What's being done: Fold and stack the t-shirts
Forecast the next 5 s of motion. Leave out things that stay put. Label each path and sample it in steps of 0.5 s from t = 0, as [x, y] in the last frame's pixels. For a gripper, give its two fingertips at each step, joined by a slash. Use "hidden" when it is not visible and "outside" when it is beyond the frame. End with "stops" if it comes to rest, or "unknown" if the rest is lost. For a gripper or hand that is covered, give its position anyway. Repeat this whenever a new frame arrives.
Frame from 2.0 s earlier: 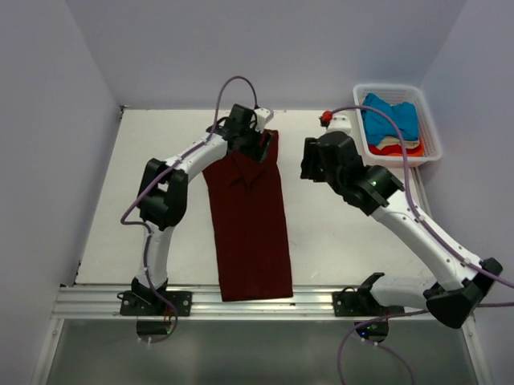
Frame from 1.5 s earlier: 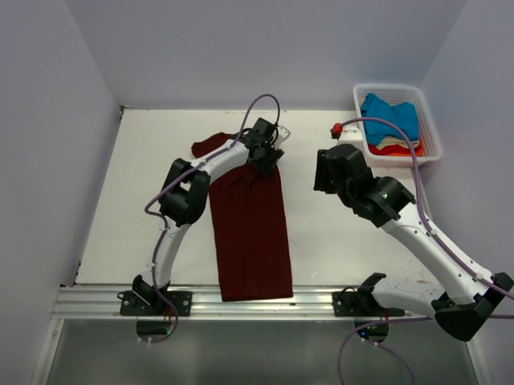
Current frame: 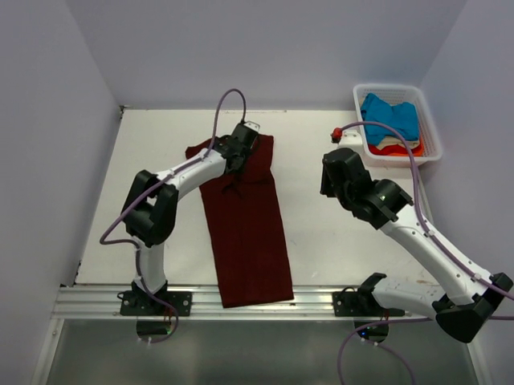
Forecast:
dark red t-shirt: [244, 217] [244, 218] [244, 216] [245, 214] [246, 210] [246, 205] stops
robot's left gripper: [233, 165]/[233, 165] [213, 190]/[213, 190] [201, 190]/[227, 186] [202, 194]/[207, 193] [216, 174]/[216, 174] [204, 179]/[226, 172] [208, 240]/[227, 235] [204, 271]/[221, 266] [199, 286]/[216, 278] [205, 284]/[219, 278] [214, 283]/[216, 283]
robot's right gripper: [325, 178]/[332, 178] [321, 179]/[328, 179] [310, 182]/[331, 180] [305, 195]/[305, 195] [301, 195]/[301, 195] [297, 198]/[302, 197] [280, 244]/[294, 243] [276, 260]/[289, 260] [273, 262]/[284, 262] [275, 266]/[284, 266] [276, 272]/[284, 273]

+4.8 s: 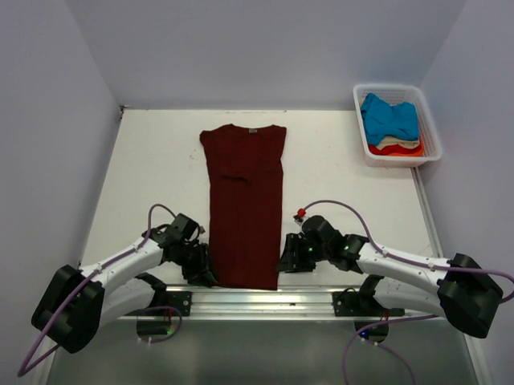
dark red t-shirt: [245, 205] [245, 204] [245, 202] [245, 200] [245, 194] [245, 188] [245, 182] [245, 177] [245, 172] stops
robot's left gripper: [211, 284]/[218, 281] [219, 275]/[219, 275] [219, 273]/[219, 273] [221, 267]/[221, 267] [223, 250]/[223, 250] [224, 235]/[224, 235] [226, 220]/[226, 220] [226, 210]/[226, 210] [211, 171]/[233, 167] [199, 146]/[223, 143] [207, 205]/[228, 203]
robot's right gripper: [276, 270]/[284, 271] [272, 285]/[280, 285] [270, 286]/[270, 286] [270, 274]/[270, 274] [276, 252]/[276, 252] [283, 226]/[283, 226] [274, 216]/[274, 216] [268, 197]/[268, 197] [263, 158]/[283, 158] [276, 160]/[303, 159] [288, 203]/[290, 203]

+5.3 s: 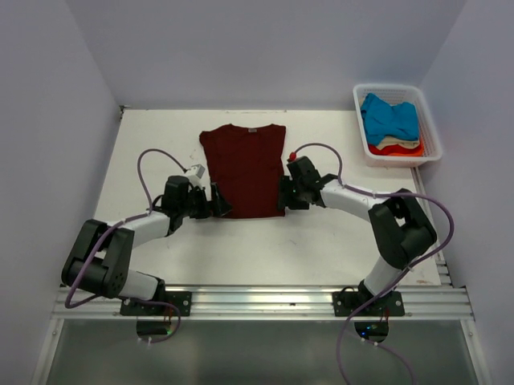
dark red t-shirt: [245, 171] [245, 171] [244, 179] [245, 189] [247, 197] [250, 199] [247, 188] [236, 168] stops
robot's left gripper: [211, 209]/[231, 207] [218, 206]/[236, 205] [226, 218]/[226, 218] [223, 228]/[224, 227] [220, 214]/[221, 214] [220, 195]/[221, 195] [217, 182]/[218, 182] [183, 148]/[203, 137] [198, 168]/[216, 161] [205, 189]/[221, 181] [197, 191]/[215, 181]
robot's right gripper: [277, 207]/[290, 207] [280, 213]/[284, 213] [284, 218]/[284, 218] [291, 220]/[291, 220] [295, 208]/[295, 208] [286, 180]/[286, 180] [273, 154]/[273, 154] [262, 138]/[284, 140] [268, 137]/[269, 137] [248, 157]/[248, 157] [253, 167]/[253, 167]

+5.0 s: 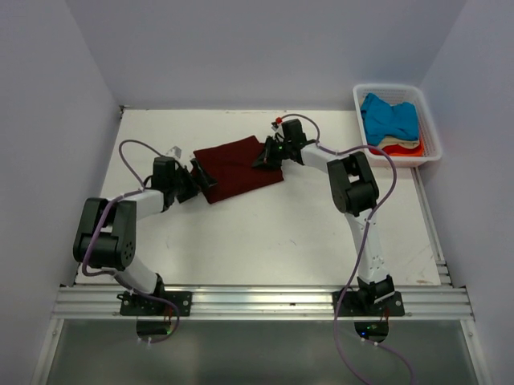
dark red t-shirt: [237, 168] [241, 165] [247, 165] [250, 170] [235, 181] [197, 176] [168, 161] [153, 140] [147, 135] stops
robot's left gripper: [197, 193]/[215, 183] [212, 168]/[228, 159] [236, 165]/[247, 160] [243, 172]/[245, 171] [226, 182]/[228, 180] [189, 178]/[190, 175] [159, 166]/[159, 163] [147, 147]/[147, 144] [136, 134]/[136, 131] [144, 139]/[140, 120] [111, 121]/[108, 97]
robot's right gripper: [253, 167]/[253, 167] [254, 168]/[254, 168] [254, 168]/[254, 168] [256, 170]/[256, 170] [256, 159]/[264, 160] [272, 174]/[281, 174] [284, 191]/[294, 191] [294, 198]/[305, 198] [296, 199]/[308, 199] [294, 201]/[308, 201] [294, 207]/[307, 207]

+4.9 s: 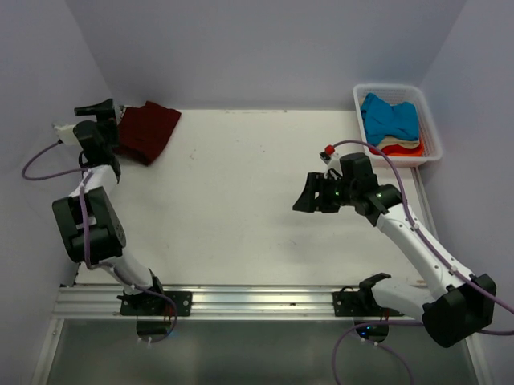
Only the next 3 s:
robot's left gripper: [115, 125]/[112, 101] [120, 98]/[120, 98] [160, 109]/[160, 109] [162, 133]/[162, 133] [160, 131]/[167, 115] [208, 139]/[223, 144] [216, 190]/[231, 199]
robot's right gripper: [294, 207]/[308, 207] [300, 209]/[300, 209] [301, 210]/[301, 210] [304, 211]/[304, 211] [303, 211]/[309, 210] [298, 209]/[318, 205] [301, 207]/[323, 203]

